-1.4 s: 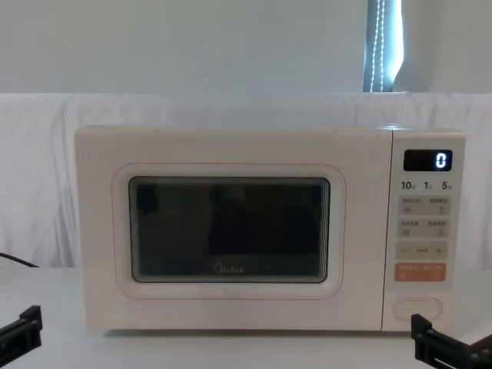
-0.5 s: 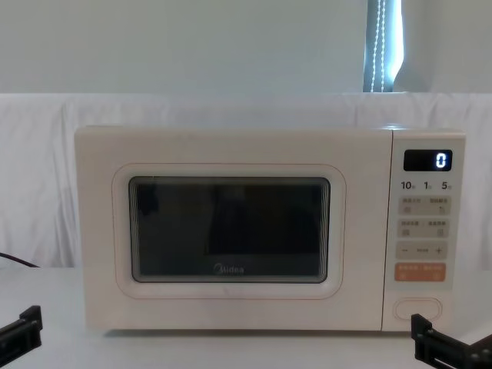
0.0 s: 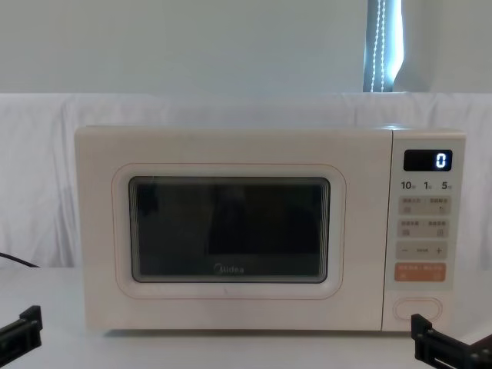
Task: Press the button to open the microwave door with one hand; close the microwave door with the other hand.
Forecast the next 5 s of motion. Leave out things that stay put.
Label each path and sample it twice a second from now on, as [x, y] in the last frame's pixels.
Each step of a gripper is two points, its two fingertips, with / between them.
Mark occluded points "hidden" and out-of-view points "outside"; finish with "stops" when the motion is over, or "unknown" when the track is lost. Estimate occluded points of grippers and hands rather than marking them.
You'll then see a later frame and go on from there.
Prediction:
right gripper: [418, 321]/[490, 317] [432, 319]/[484, 314] [446, 316]/[475, 312] [457, 315]/[468, 312] [461, 313]/[468, 311] [453, 307]/[461, 306] [438, 304]/[445, 303] [422, 304]/[430, 303] [412, 308]/[419, 307] stops

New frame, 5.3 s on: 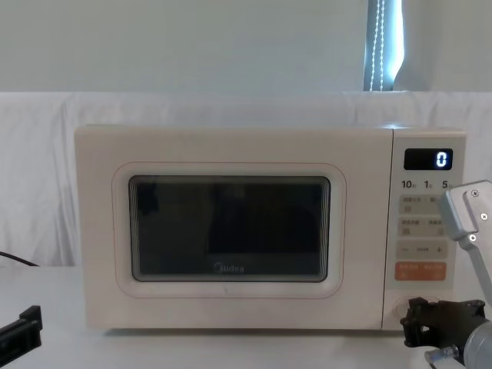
white microwave door: [233, 229] [233, 229] [233, 229] [233, 229] [233, 229] [233, 230] [226, 242] [189, 258] [138, 260] [129, 260] [129, 260]
right gripper: [412, 304]/[420, 304] [414, 305]/[422, 304] [416, 305]/[424, 304] [417, 306]/[425, 305] [417, 306]/[424, 305] [412, 305]/[419, 304] [408, 305]/[415, 304] [409, 304]/[416, 304] [416, 301]/[424, 300] [429, 297]/[436, 296] [448, 294]/[456, 293]

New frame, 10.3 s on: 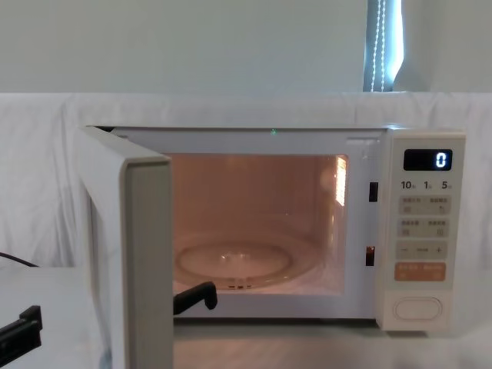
white microwave door: [129, 260] [129, 260] [129, 260] [129, 260] [129, 260] [129, 260] [129, 260] [129, 260] [150, 259] [186, 258] [216, 256]
left gripper: [35, 314]/[0, 311] [29, 314]/[0, 311] [9, 314]/[0, 311] outside outside outside outside [79, 174]/[29, 169] [103, 170]/[51, 168] [143, 164]/[87, 167] [179, 159]/[118, 166]

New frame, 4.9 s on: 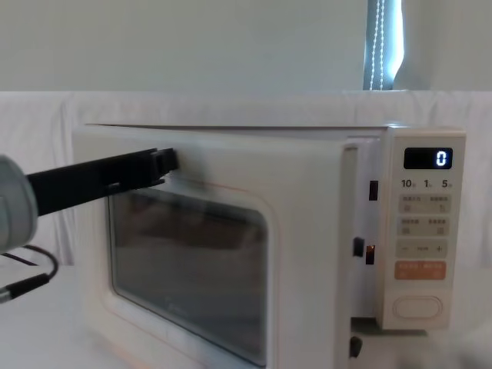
white microwave door: [214, 257] [226, 251] [238, 246] [239, 238] [237, 232] [234, 230] [232, 230] stops
left gripper: [175, 159]/[115, 166] [196, 158]/[129, 166] [217, 157]/[142, 167] [225, 162]/[158, 169] [235, 159]/[169, 165] [238, 160]/[174, 166] [235, 161]/[172, 167] [234, 161]/[171, 168] [232, 161]/[171, 167] [233, 147]/[167, 155] [213, 129]/[135, 140]

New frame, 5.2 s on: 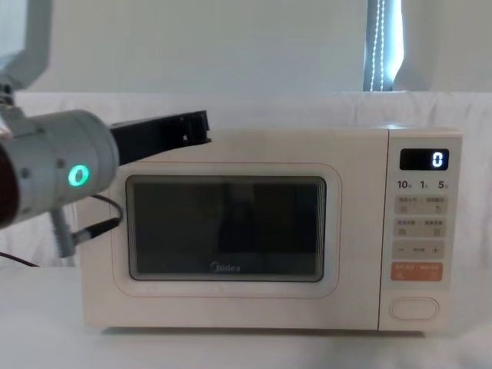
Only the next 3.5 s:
left gripper: [204, 121]/[120, 134] [144, 143]/[57, 153] [73, 184]/[10, 190] [49, 236]/[11, 234] [43, 280]/[4, 278] [39, 306]/[0, 303] stops

